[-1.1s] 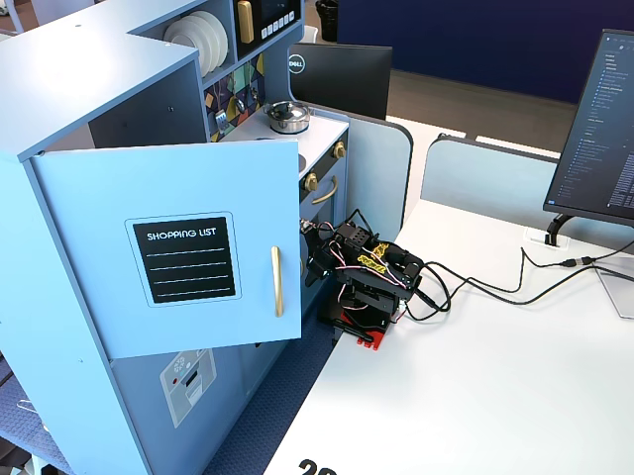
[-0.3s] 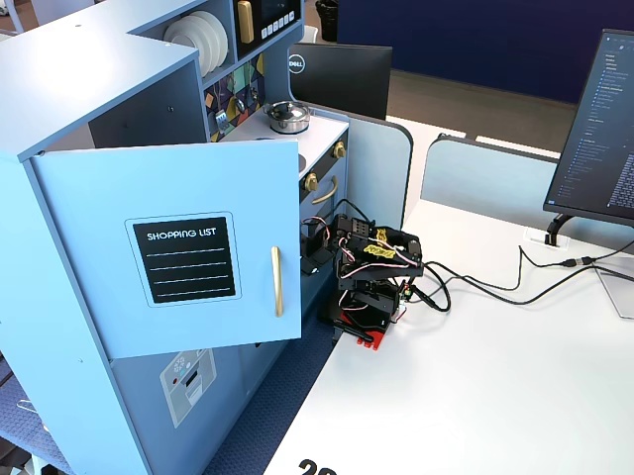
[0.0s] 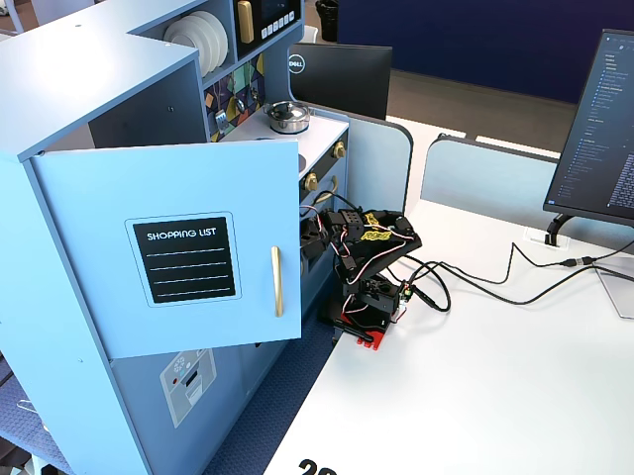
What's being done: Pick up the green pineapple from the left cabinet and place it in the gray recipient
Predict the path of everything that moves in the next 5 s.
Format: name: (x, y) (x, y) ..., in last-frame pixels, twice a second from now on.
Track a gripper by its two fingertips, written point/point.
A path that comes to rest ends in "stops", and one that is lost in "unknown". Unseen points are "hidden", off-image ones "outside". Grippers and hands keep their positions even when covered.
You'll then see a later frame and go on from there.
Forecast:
black robot gripper: (277, 267)/(275, 262) (263, 250)/(263, 235) (244, 253)/(242, 228) (231, 257)/(229, 234) (218, 260)/(216, 240) (208, 260)/(207, 248) (235, 246)/(234, 234) (271, 215)/(270, 202) (268, 197)/(268, 183) (251, 194)/(252, 177) (234, 191)/(236, 171)

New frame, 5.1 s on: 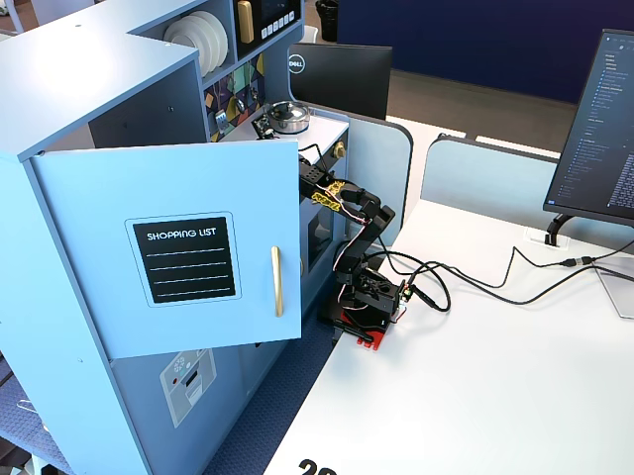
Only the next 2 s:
black robot gripper: (231, 190)/(233, 170) (251, 196)/(253, 182) (286, 235)/(285, 229) (294, 281)/(292, 277) (300, 286)/(298, 283)

